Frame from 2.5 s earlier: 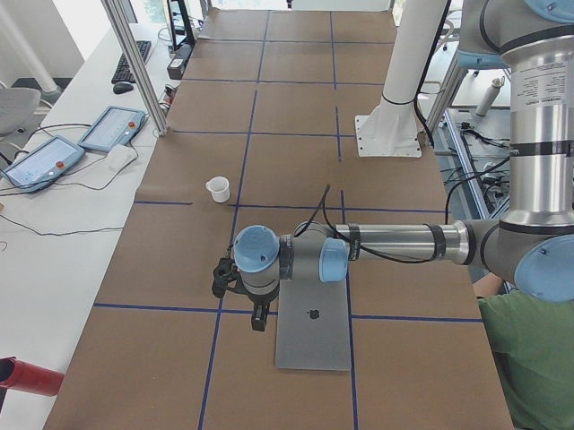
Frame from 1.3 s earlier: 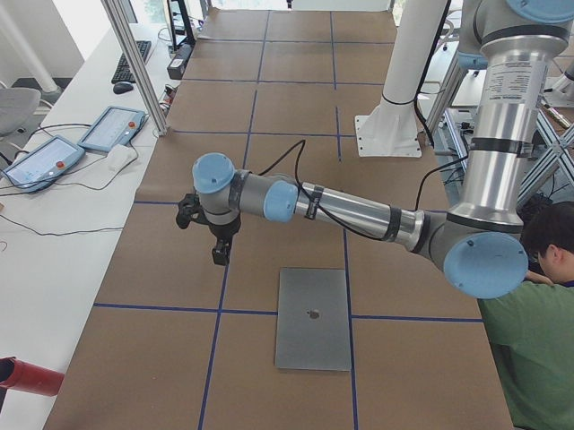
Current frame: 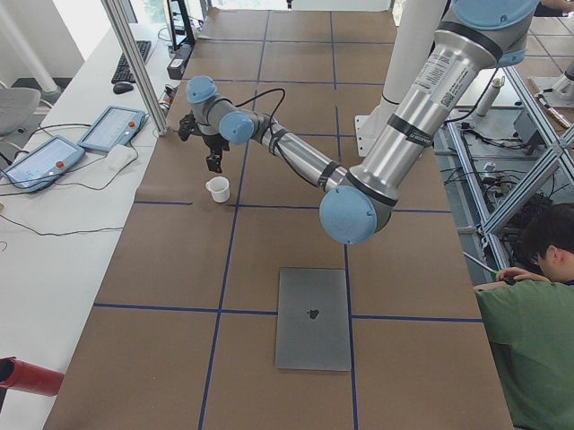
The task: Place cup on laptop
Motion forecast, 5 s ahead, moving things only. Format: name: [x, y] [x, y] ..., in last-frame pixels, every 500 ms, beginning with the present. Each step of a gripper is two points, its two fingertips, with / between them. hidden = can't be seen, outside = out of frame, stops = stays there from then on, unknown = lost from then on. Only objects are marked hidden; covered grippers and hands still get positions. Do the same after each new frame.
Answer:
white cup with handle: [219, 189] [219, 189] [219, 189] [219, 189] [220, 189] [220, 188] [221, 192] [222, 197] [222, 202] [258, 237] [292, 277]
black robot gripper: [213, 171]/[218, 172] [206, 175]/[211, 177] [200, 179]/[204, 181] [198, 183]/[202, 185] [201, 186]/[205, 187] [204, 189]/[208, 190] [204, 194]/[208, 195] [203, 200]/[207, 201] [202, 205]/[206, 206] [237, 244]/[241, 243] [274, 288]/[276, 285]

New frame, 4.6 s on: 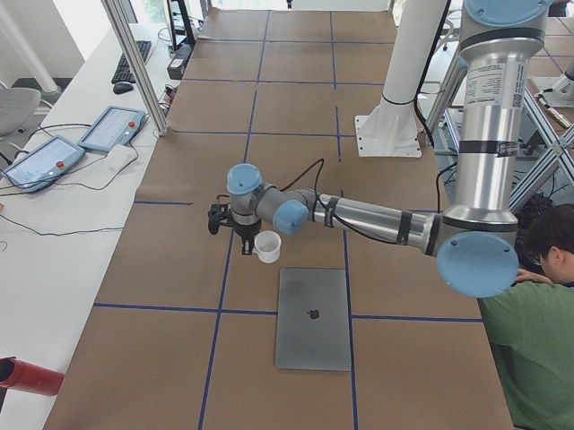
white cup with handle: [266, 246] [299, 285] [313, 303] stops
black robot gripper: [246, 254]/[249, 252] [282, 298]/[283, 295] [299, 318]/[298, 314] [302, 322]/[301, 317] [293, 325]/[292, 319] [282, 327]/[283, 321] [261, 326]/[262, 318] [234, 321]/[236, 312] [235, 323]/[238, 315] [237, 326]/[239, 317] [241, 325]/[244, 317]

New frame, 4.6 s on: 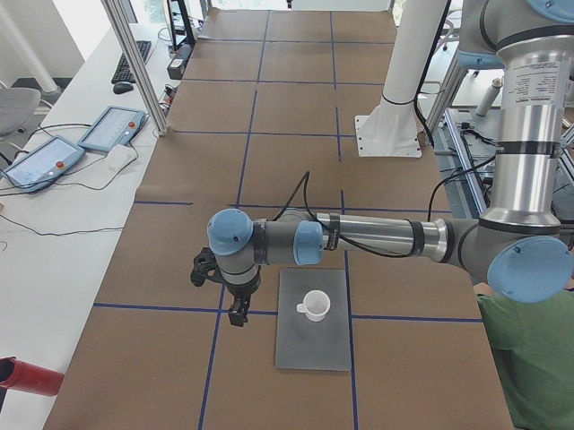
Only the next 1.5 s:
black robot gripper: [237, 326]/[239, 318] [242, 325]/[245, 317] [247, 323]/[250, 315] [250, 322]/[253, 314]

